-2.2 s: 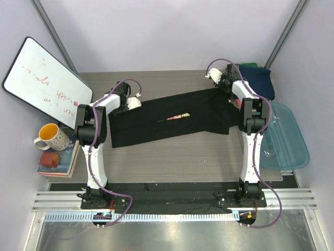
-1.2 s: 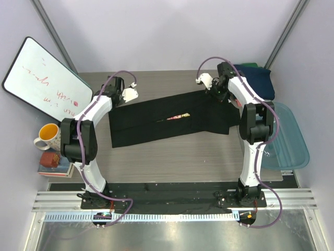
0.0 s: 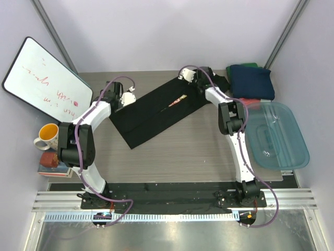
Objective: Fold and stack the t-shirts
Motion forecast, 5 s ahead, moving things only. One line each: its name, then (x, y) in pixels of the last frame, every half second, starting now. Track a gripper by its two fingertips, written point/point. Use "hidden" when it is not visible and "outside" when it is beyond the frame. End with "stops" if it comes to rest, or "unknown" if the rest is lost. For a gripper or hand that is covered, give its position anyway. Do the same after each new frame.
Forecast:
black t-shirt: (170, 106) (170, 106) (170, 106) (171, 107) (177, 115) (183, 123) (183, 123) (181, 124) (174, 128) (168, 131) (168, 131)
robot's left gripper: (105, 105)/(105, 105) (98, 99)/(99, 99) (85, 97)/(85, 97) (84, 97)/(84, 97) (91, 95)/(91, 95) (96, 88)/(96, 88) (101, 88)/(101, 88) (102, 91)/(102, 91) (103, 91)/(103, 91) (103, 89)/(103, 89) (108, 91)/(115, 99)
robot's right gripper: (199, 79)/(200, 77) (184, 66)/(188, 60) (141, 112)/(141, 112) (138, 122)/(138, 122) (162, 141)/(162, 141) (187, 150)/(187, 150) (199, 102)/(199, 102) (197, 85)/(197, 85) (186, 85)/(186, 85) (164, 92)/(164, 92) (184, 82)/(192, 71)

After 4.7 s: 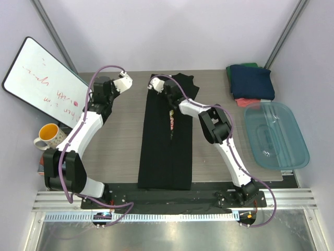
black t-shirt: (168, 131) (168, 131) (168, 131) (168, 131) (168, 131) (168, 130) (170, 125) (172, 122) stops
robot's left gripper: (103, 89)/(103, 89) (119, 102)/(125, 115) (138, 130)/(135, 147) (146, 131)/(146, 131) (151, 134)/(151, 134) (153, 128)/(153, 128) (156, 118)/(156, 118) (155, 112)/(155, 115) (144, 121)/(143, 130) (149, 155)/(145, 161) (148, 169)/(144, 174)
robot's right gripper: (169, 89)/(172, 84) (192, 91)/(199, 74) (210, 150)/(203, 134) (190, 135)/(190, 135) (185, 138)/(185, 138) (184, 132)/(184, 132) (184, 120)/(184, 120) (187, 121)/(186, 115) (202, 142)/(197, 128) (208, 166)/(199, 154) (200, 169)/(190, 159)

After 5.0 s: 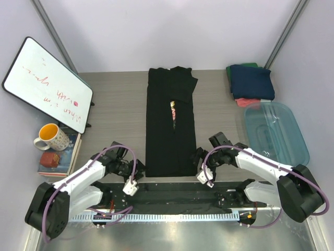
black t-shirt: (172, 122) (172, 122) (172, 122) (172, 121) (172, 119) (171, 114) (171, 109) (171, 106) (172, 103) (172, 101) (172, 100)
robot's left gripper: (148, 170)/(144, 176) (149, 173)/(145, 178) (151, 170)/(147, 175) (148, 173)/(148, 173) (151, 161)/(151, 161) (153, 150)/(153, 150) (156, 135)/(156, 135) (156, 123)/(156, 123) (154, 114)/(154, 114) (155, 106)/(155, 106) (155, 103)/(155, 106)
robot's right gripper: (199, 169)/(190, 159) (196, 168)/(187, 158) (196, 168)/(187, 159) (192, 166)/(192, 166) (192, 162)/(192, 162) (191, 150)/(191, 150) (192, 138)/(192, 138) (191, 126)/(191, 126) (190, 116)/(190, 116) (190, 109)/(190, 109) (190, 105)/(188, 99)

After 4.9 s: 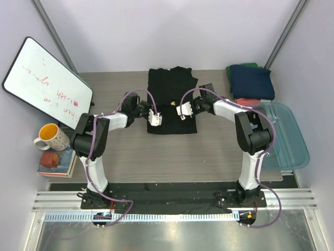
robot's left gripper: (155, 105)/(155, 105) (153, 94)/(153, 107) (144, 89)/(147, 101) (146, 122)/(146, 122) (154, 95)/(154, 95) (160, 102)/(160, 102) (157, 103)/(157, 103) (152, 101)/(153, 108) (152, 120)/(148, 135) (156, 133)/(149, 146) (156, 129)/(150, 139)
robot's right gripper: (189, 107)/(189, 105) (192, 98)/(191, 88) (196, 98)/(198, 88) (197, 109)/(197, 109) (189, 93)/(189, 93) (187, 96)/(187, 96) (190, 100)/(190, 100) (191, 100)/(196, 92) (206, 136)/(203, 124) (199, 141)/(193, 130) (194, 135)/(188, 124)

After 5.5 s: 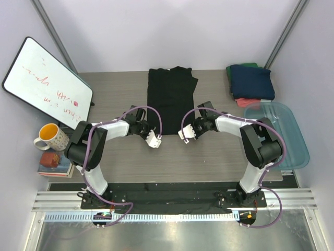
black t-shirt: (172, 101) (175, 104) (174, 118) (173, 132) (173, 132) (174, 128) stops
robot's left gripper: (153, 129)/(153, 129) (151, 130)/(151, 130) (147, 137)/(147, 137) (149, 134)/(149, 134) (150, 125)/(150, 125) (151, 114)/(151, 116) (142, 103)/(144, 114) (146, 113)/(146, 113) (154, 126)/(154, 126) (170, 118)/(170, 118) (172, 119)/(170, 131)
robot's right gripper: (191, 130)/(190, 129) (194, 134)/(194, 134) (198, 135)/(198, 135) (198, 133)/(197, 133) (193, 120)/(193, 120) (192, 113)/(190, 106) (195, 110)/(196, 97) (198, 112)/(203, 105) (199, 117)/(205, 116) (199, 119)/(204, 119) (197, 120)/(202, 120)

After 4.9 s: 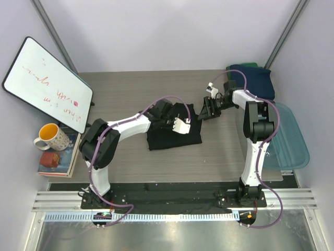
black t-shirt: (174, 128) (173, 128) (171, 128) (172, 125) (187, 105) (200, 93) (212, 87) (222, 82) (233, 77) (237, 72) (238, 69)
robot's left gripper: (173, 119)/(172, 121) (170, 118)/(168, 135) (171, 121)/(169, 138) (170, 120)/(168, 137) (167, 116)/(165, 133) (165, 116)/(162, 133) (163, 114)/(160, 131) (163, 113)/(160, 130) stops
robot's right gripper: (198, 120)/(203, 119) (191, 124)/(196, 124) (188, 126)/(192, 126) (184, 129)/(184, 129) (192, 95)/(193, 94) (211, 85)/(211, 85) (229, 73)/(229, 72) (244, 66)/(244, 65) (254, 64)/(255, 64) (246, 61)/(247, 60) (252, 53)/(252, 52)

